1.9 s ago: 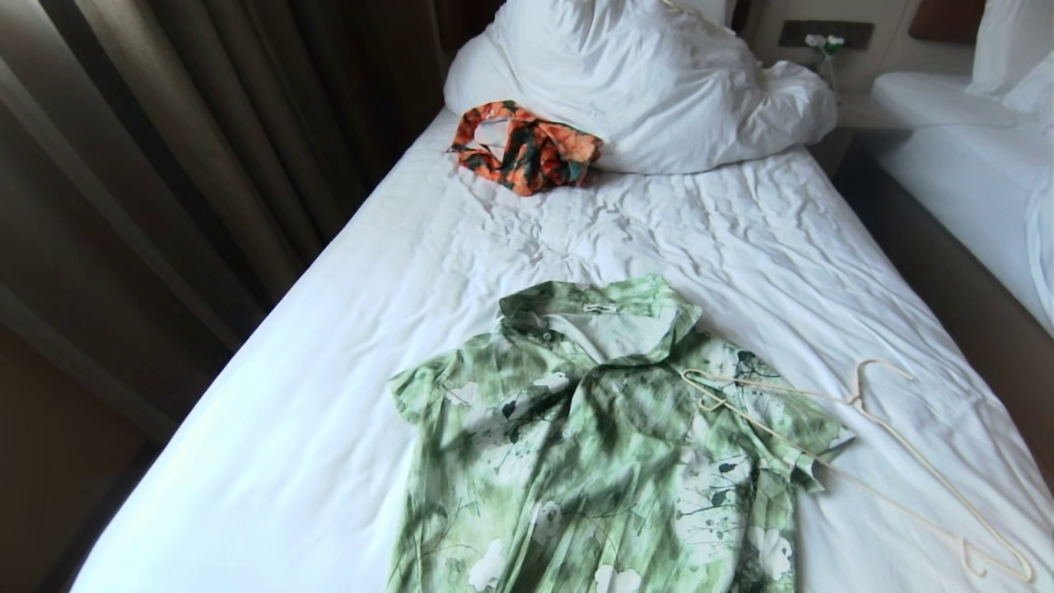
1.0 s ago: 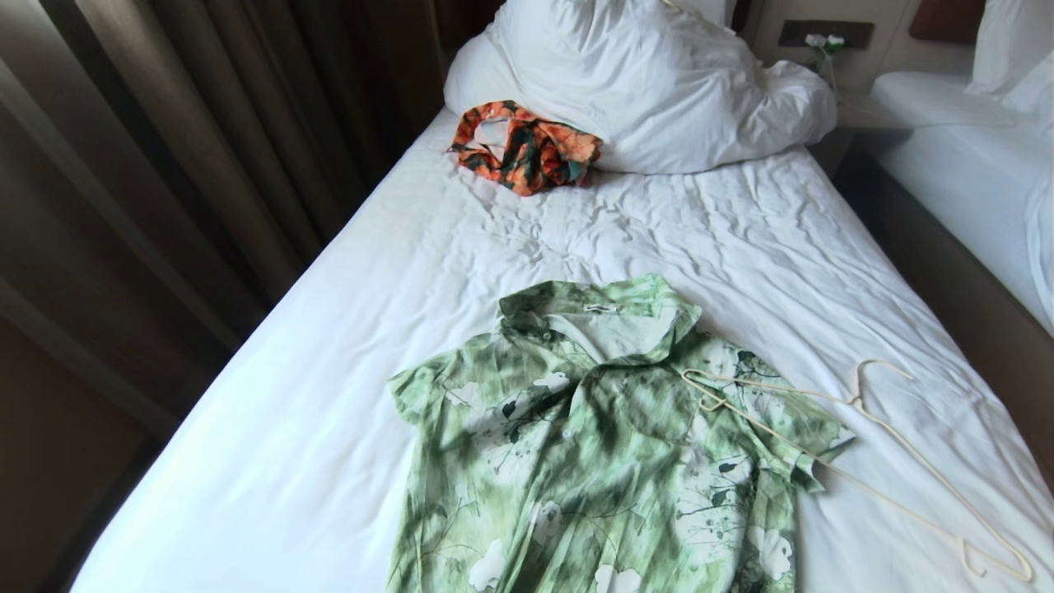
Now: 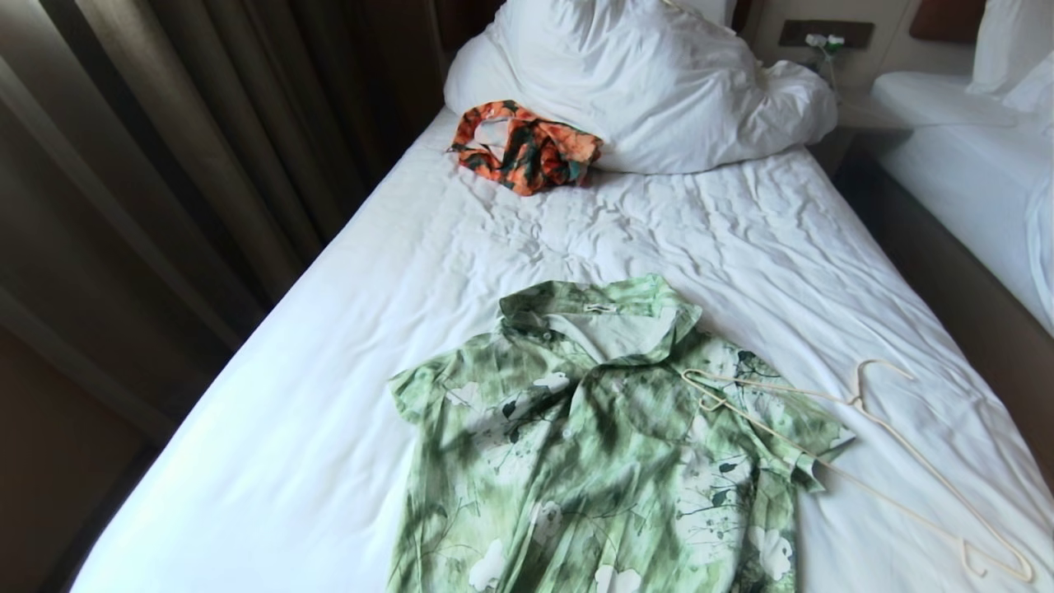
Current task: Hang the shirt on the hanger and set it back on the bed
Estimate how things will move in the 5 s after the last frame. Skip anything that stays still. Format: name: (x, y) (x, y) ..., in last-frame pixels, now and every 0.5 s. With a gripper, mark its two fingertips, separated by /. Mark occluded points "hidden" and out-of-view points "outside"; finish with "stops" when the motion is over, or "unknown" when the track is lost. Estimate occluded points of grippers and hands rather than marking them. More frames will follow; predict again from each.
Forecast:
robot's right gripper: outside (1048, 483)/(1050, 483) (975, 459)/(976, 459) (948, 454)/(950, 454) (954, 447)/(956, 447) (972, 444)/(973, 444) (952, 423)/(975, 439) (915, 428)/(931, 443) (878, 433)/(889, 450) (866, 436)/(877, 453) (849, 436)/(859, 449)

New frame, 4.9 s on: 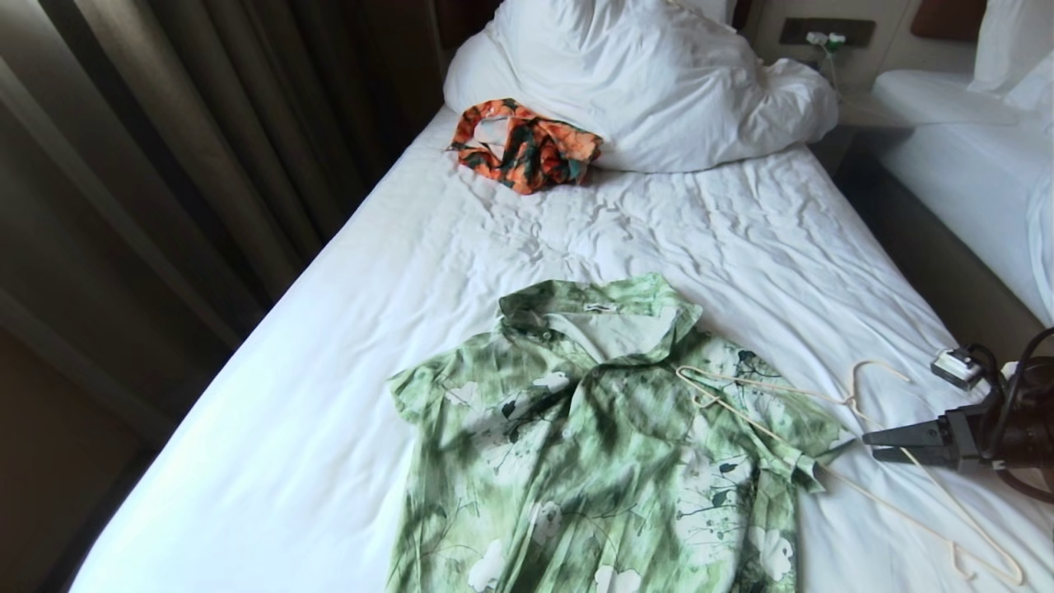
cream wire hanger: (855, 456) (850, 454) (845, 451) (840, 449) (846, 446) (870, 431) (896, 420) (913, 405) (910, 396) (903, 387) (893, 379)
robot's right gripper: (852, 436)/(863, 450) (844, 435)/(854, 447) (845, 432)/(853, 444) (850, 438)/(850, 438) (856, 435)/(857, 435) (878, 417)/(878, 418) (909, 404)/(909, 405) (930, 389)/(930, 389) (941, 382)/(942, 381) (946, 376)/(946, 375) (920, 369)/(920, 368)

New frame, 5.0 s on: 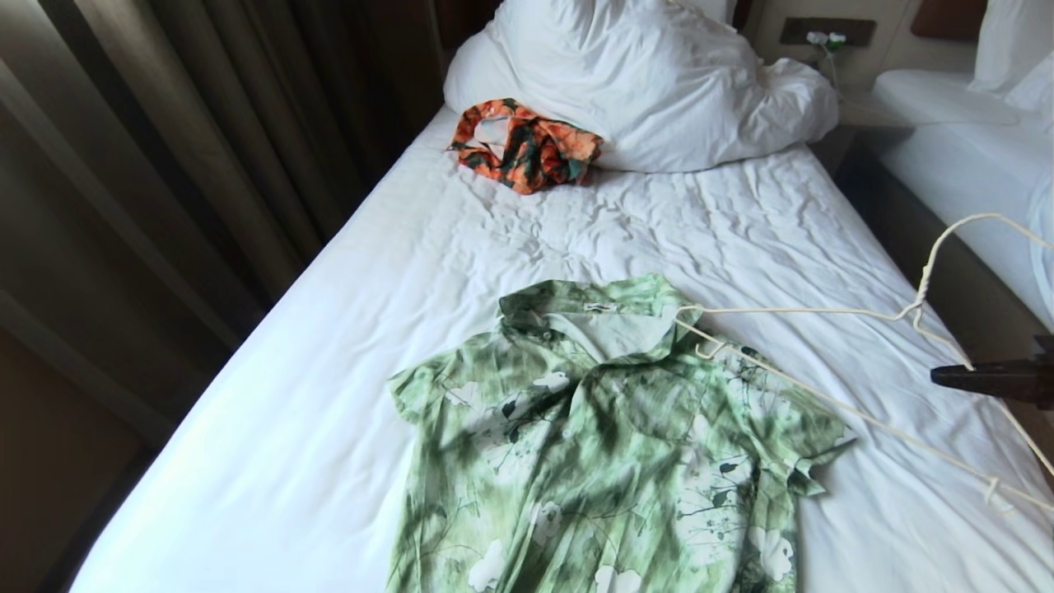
cream wire hanger: (893, 379) (865, 366) (827, 351) (829, 322) (837, 318) (849, 314) (857, 310) stops
robot's left gripper: outside outside outside outside outside outside outside (162, 524)/(164, 524) (274, 423)/(275, 424) (367, 364)/(368, 364) (414, 354)/(416, 354)
robot's right gripper: (920, 369)/(920, 368) (891, 361)/(890, 359) (849, 344)/(849, 342) (863, 318)/(862, 316) (874, 315)/(873, 313) (886, 310)/(885, 308) (899, 307)/(898, 305) (903, 303)/(902, 301) (901, 300)/(900, 298) stops

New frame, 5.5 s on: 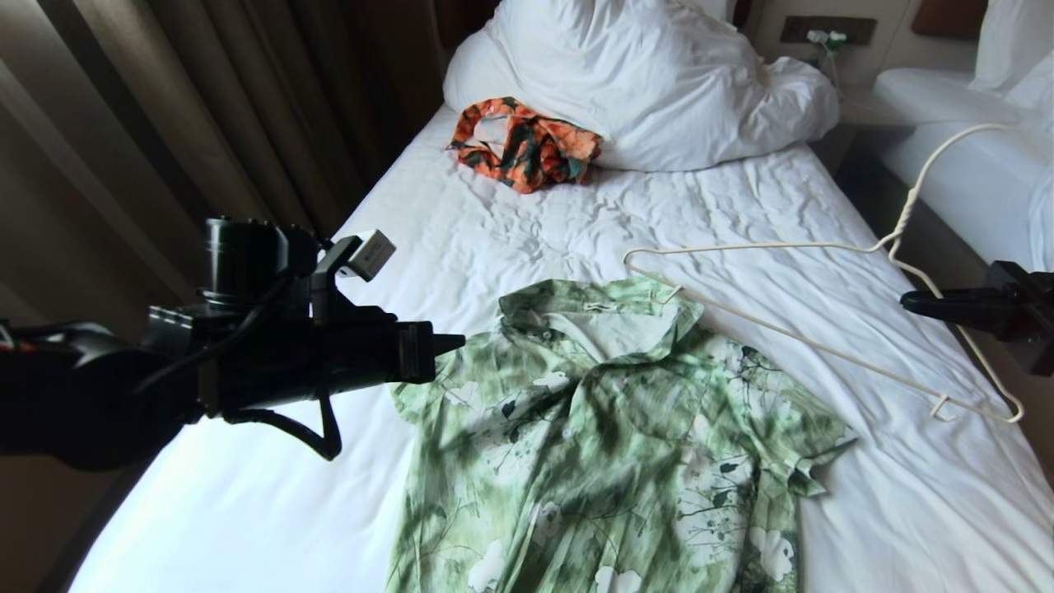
cream wire hanger: (851, 303) (844, 308) (842, 308) (839, 311) (838, 313) (838, 314) (837, 315) (835, 318) (833, 320) (812, 321) (790, 322)
robot's left gripper: (457, 342)/(458, 343) (484, 342)/(485, 342) (500, 326)/(501, 326) (493, 314)/(525, 315) (476, 307)/(524, 306) (482, 313)/(535, 312) (497, 315)/(528, 315) (518, 304)/(519, 304) (548, 290)/(550, 290) (576, 274)/(578, 274) (593, 272)/(595, 272)
robot's right gripper: (891, 296)/(889, 294) (882, 299)/(881, 298) (880, 298)/(879, 296) (876, 302)/(875, 300) (875, 302)/(874, 300) (874, 302)/(873, 301) (874, 303)/(873, 301) (873, 304)/(872, 303) (869, 307)/(868, 306) (855, 310)/(853, 309) (828, 317)/(826, 315)

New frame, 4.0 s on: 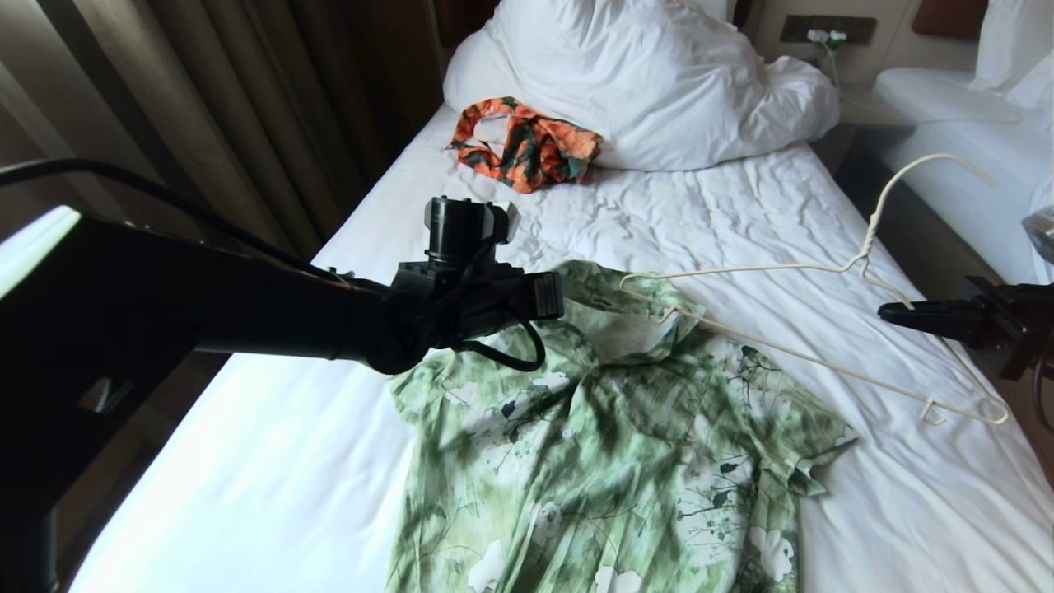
green floral shirt: (608, 448) (610, 448) (611, 448) (615, 449) (622, 450) (637, 453) (648, 457) (657, 461) (663, 462) (667, 463) (672, 464)
cream wire hanger: (833, 320) (812, 321) (790, 322) (767, 319) (746, 311) (737, 305) (731, 312) (726, 327) (725, 338) (725, 350) (725, 361)
robot's left gripper: (548, 290)/(550, 290) (576, 274)/(578, 274) (593, 272)/(595, 272) (634, 269)/(636, 269) (667, 263)/(670, 263) (740, 264)/(743, 264) (816, 267)/(821, 267) (852, 306)/(856, 307) (828, 341)/(849, 346) (829, 367)/(934, 397) (898, 430)/outside
robot's right gripper: (869, 307)/(868, 306) (855, 310)/(853, 309) (828, 317)/(826, 315) (804, 311)/(803, 309) (783, 302)/(782, 300) (768, 300)/(767, 297) (764, 300)/(763, 298) (749, 330)/(748, 327) (745, 349)/(743, 346) stops

